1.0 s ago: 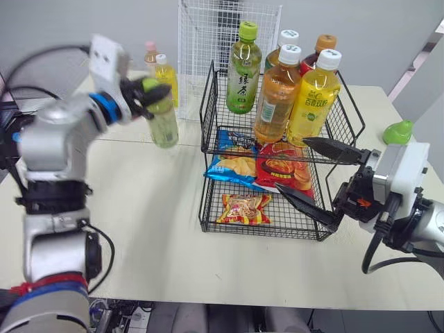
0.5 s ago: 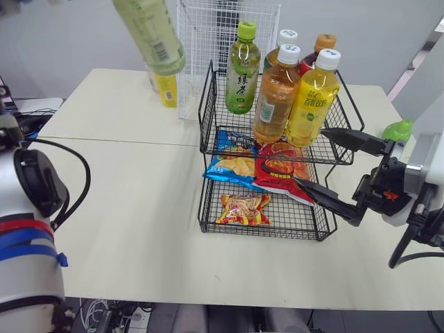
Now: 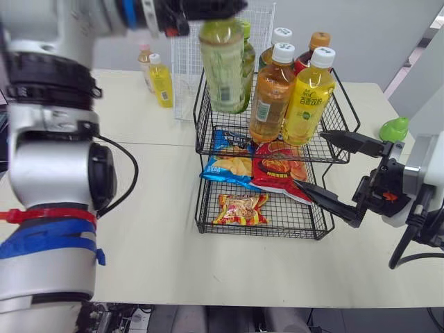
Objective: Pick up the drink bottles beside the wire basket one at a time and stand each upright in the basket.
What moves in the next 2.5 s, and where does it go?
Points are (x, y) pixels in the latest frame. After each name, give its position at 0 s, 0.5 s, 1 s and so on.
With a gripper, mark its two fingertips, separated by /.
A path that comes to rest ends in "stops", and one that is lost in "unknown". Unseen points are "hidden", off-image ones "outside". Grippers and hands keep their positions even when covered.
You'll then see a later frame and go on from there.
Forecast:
pale green drink bottle with green cap: (223, 56) (228, 80) (232, 86) (234, 86) stops
left gripper: (248, 4)/(234, 0) (252, 43)/(236, 28) (257, 61)/(235, 32) (230, 43)/(211, 17) (153, 61)/(121, 38) (145, 142)/(112, 135)
right gripper: (319, 134)/(293, 180) (320, 131)/(292, 177) (320, 132)/(293, 177) (349, 112)/(321, 160) (419, 76)/(378, 109) (413, 142)/(375, 153)

